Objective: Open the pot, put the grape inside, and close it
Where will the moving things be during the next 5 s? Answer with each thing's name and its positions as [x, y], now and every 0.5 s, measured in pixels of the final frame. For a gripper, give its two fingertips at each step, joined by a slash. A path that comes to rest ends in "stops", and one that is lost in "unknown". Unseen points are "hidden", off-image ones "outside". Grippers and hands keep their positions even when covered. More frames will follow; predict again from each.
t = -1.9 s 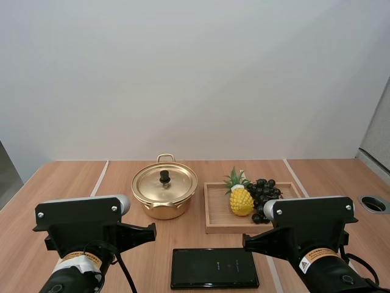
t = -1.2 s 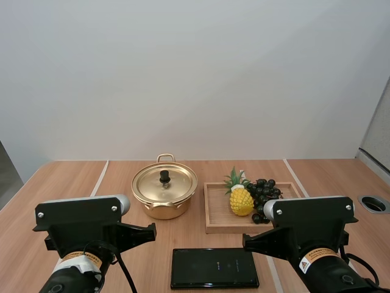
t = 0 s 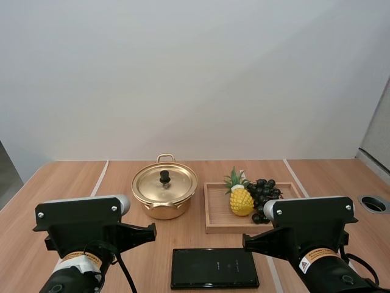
robot's left gripper: [118, 210]/[118, 210] [118, 210]/[118, 210] [118, 210]/[118, 210] [118, 210]/[118, 210] [118, 210]/[118, 210] [121, 210]/[121, 210] [121, 210]/[121, 210] [121, 210]/[121, 210] [113, 167]/[113, 167] [96, 126]/[96, 126] outside
robot's right gripper: [277, 217]/[277, 217] [277, 217]/[277, 217] [277, 217]/[277, 217] [277, 217]/[277, 217] [277, 217]/[277, 217] [277, 217]/[277, 217] [277, 217]/[277, 217] [277, 215]/[277, 215] [278, 182]/[278, 182] [293, 120]/[293, 120] outside

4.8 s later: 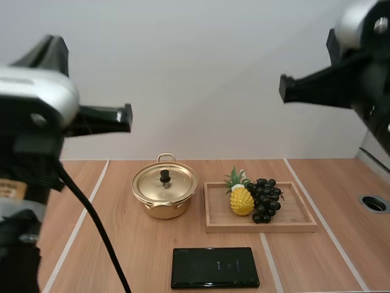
robot's left gripper: [64, 70]/[64, 70] outside [120, 18]/[120, 18] [137, 87]/[137, 87] [139, 112]/[139, 112] [125, 111]/[151, 114] [123, 113]/[153, 118] [146, 149]/[172, 155] [150, 158]/[174, 164] [154, 167]/[176, 174] [154, 171]/[176, 177]
robot's right gripper: [333, 42]/[333, 42] outside [293, 63]/[293, 63] [280, 95]/[280, 95] [278, 138]/[278, 138] [282, 136]/[298, 134] [274, 137]/[308, 132] stops

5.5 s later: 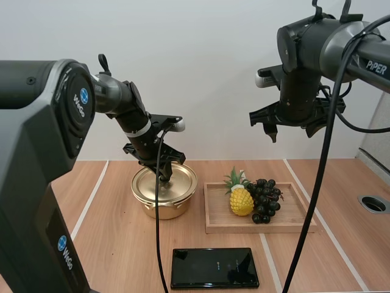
gold pot lid with black knob: [165, 183] [155, 143] [144, 101] hidden hidden hidden hidden hidden hidden hidden hidden
robot's left gripper: [162, 173]/[170, 175] [161, 160]/[170, 161] [140, 91]/[151, 94] outside outside outside outside stops
robot's right gripper: [274, 137]/[308, 132] [274, 137]/[308, 132] [274, 137]/[308, 132] [265, 139]/[299, 135] [264, 138]/[297, 135] [260, 164]/[291, 161] [257, 185]/[286, 182] [265, 195]/[294, 195] [255, 193]/[283, 195] [254, 197]/[282, 199] [260, 201]/[276, 202]

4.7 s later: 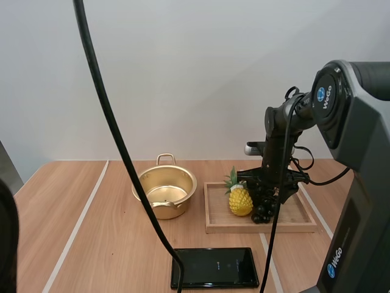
bunch of dark grapes: [263, 200] [262, 199] [273, 160] [286, 110] [239, 69] [202, 95] [165, 132] [155, 151] [161, 166] [169, 182] [168, 184]
yellow toy pineapple: [239, 195] [239, 195] [222, 198] [218, 200] stops
robot's right gripper: [254, 200]/[281, 201] [262, 199]/[278, 200] [275, 157]/[290, 157] [289, 107]/[306, 104] [239, 66]/[255, 64] [203, 88]/[215, 84] [162, 133]/[171, 125] [156, 148]/[166, 140] [158, 173]/[167, 166] [172, 181]/[180, 174] [172, 185]/[181, 178]

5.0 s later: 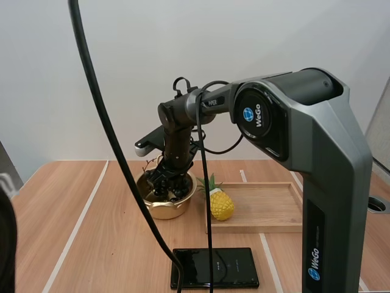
gold pot lid with black knob: hidden hidden hidden hidden hidden hidden hidden hidden hidden [129, 67] [142, 127]
robot's left gripper: outside outside outside outside outside outside outside outside outside [124, 48]/[137, 50] [139, 128]/[150, 130]
robot's right gripper: [172, 185]/[181, 178] [167, 195]/[175, 188] [167, 195]/[175, 188] [159, 200]/[179, 185] [150, 158]/[172, 143] [194, 78]/[223, 68] [247, 17]/[285, 10] [279, 22]/[288, 21] outside outside outside

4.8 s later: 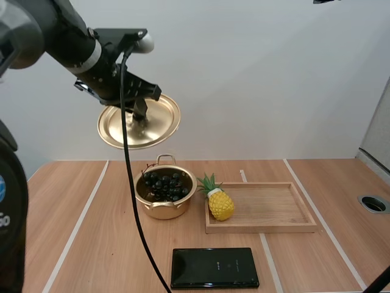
gold pot lid with black knob: [139, 120] [147, 136] [154, 152] [160, 167] [161, 177] [162, 181] stops
robot's left gripper: [132, 101]/[143, 103] [141, 139]/[151, 140] [157, 141]/[167, 144] [156, 157]/[165, 159] [158, 167]/[167, 168] [160, 172]/[169, 174] [159, 172]/[168, 174] [159, 176]/[168, 178] [157, 176]/[169, 179] [153, 155]/[176, 160] [144, 75]/[171, 82]

